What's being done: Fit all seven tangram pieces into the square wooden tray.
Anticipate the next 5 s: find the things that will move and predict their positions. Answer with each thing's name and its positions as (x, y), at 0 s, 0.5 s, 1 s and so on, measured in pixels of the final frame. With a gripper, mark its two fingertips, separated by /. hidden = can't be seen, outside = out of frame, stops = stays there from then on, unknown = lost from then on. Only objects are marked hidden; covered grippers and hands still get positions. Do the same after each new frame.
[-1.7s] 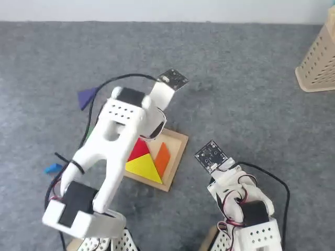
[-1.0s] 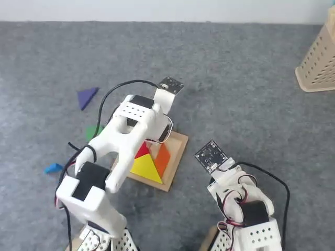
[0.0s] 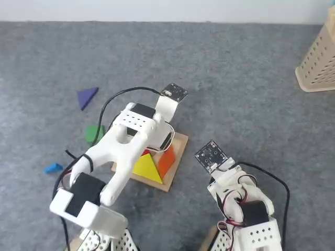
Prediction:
square wooden tray: (151, 154) (151, 154) (151, 154) (151, 154) (151, 154) (151, 154) (150, 158) (150, 161) stops
large yellow triangle: (143, 168) (143, 168) (143, 168) (143, 168) (143, 168) (143, 169) (142, 172) (141, 175) stops
orange parallelogram: (166, 161) (166, 161) (166, 161) (166, 161) (166, 161) (166, 162) (165, 169) (164, 174) (163, 174) (161, 177) (161, 177)
small brown triangle: (155, 145) (154, 144) (153, 142) (153, 143) (156, 149) (157, 154) (156, 159) (155, 164) (155, 164) hidden hidden
left gripper: (153, 143)/(158, 146) (142, 136)/(146, 139) (135, 132)/(139, 134) (142, 136)/(147, 138) (147, 140)/(151, 142) (150, 144)/(155, 147) (148, 151)/(153, 153) (147, 155)/(152, 158) (153, 157)/(157, 160) (158, 163)/(162, 167) (129, 152)/(142, 152)

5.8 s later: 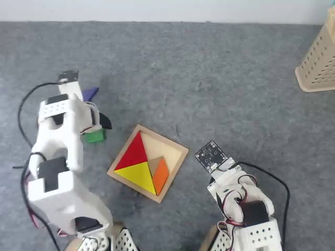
green square: (95, 133) (98, 133) (99, 133) (99, 134) (95, 134) (94, 133) (94, 132) (92, 132) (88, 130) (84, 127) (80, 125)
left gripper: (83, 134)/(110, 128) (87, 134)/(111, 130) (89, 132)/(107, 130) (90, 134)/(114, 134) (85, 137)/(107, 138) (86, 133)/(105, 135) (87, 132)/(109, 134) (83, 136)/(105, 138) (79, 132)/(98, 134) (75, 129)/(92, 130) (79, 126)/(94, 129)

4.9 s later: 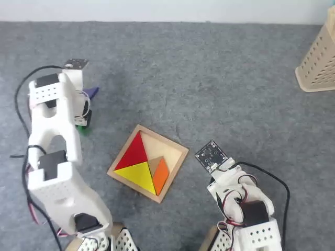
green square: (80, 125) hidden hidden hidden hidden (151, 142) (151, 142) (154, 150) (156, 152) (153, 153) (150, 153)
left gripper: (72, 126)/(87, 127) (107, 128)/(120, 136) (136, 133)/(146, 146) (148, 135)/(153, 152) (148, 135)/(154, 153) (140, 127)/(147, 142) (138, 125)/(145, 131) (146, 138)/(150, 142) (146, 134)/(150, 138) (151, 141)/(154, 146) (144, 145)/(148, 149)

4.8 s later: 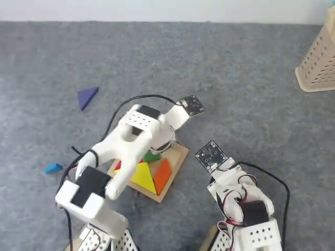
left gripper: (153, 146)/(157, 150) (135, 136)/(139, 140) (132, 141)/(137, 144) (147, 155)/(150, 159) (157, 165)/(160, 169) (153, 167)/(157, 171) (91, 147)/(98, 149) (75, 154)/(88, 150) (60, 160)/(77, 151) (44, 167)/(66, 153) (46, 167)/(66, 154)

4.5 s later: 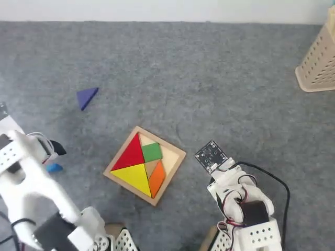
small blue triangle: (53, 168) (54, 167) (54, 165) (55, 163) (56, 163) hidden hidden hidden (133, 134) (140, 131) (146, 133)
left gripper: (44, 167)/(66, 153) (46, 167)/(66, 154) (48, 166)/(66, 156) (49, 165)/(68, 158) (50, 163)/(72, 161) (46, 165)/(67, 165) (65, 148)/(81, 150) (91, 127)/(99, 130) (123, 131)/(129, 130) (137, 130)/(143, 128) (142, 132)/(148, 129)

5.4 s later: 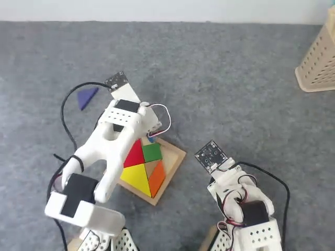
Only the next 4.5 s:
left gripper: (146, 135)/(152, 131) (149, 136)/(154, 132) (147, 136)/(153, 130) (145, 135)/(152, 127) (143, 135)/(151, 124) (144, 137)/(157, 123) (145, 139)/(162, 122) (142, 139)/(163, 117) (120, 128)/(145, 98) (116, 128)/(132, 126)

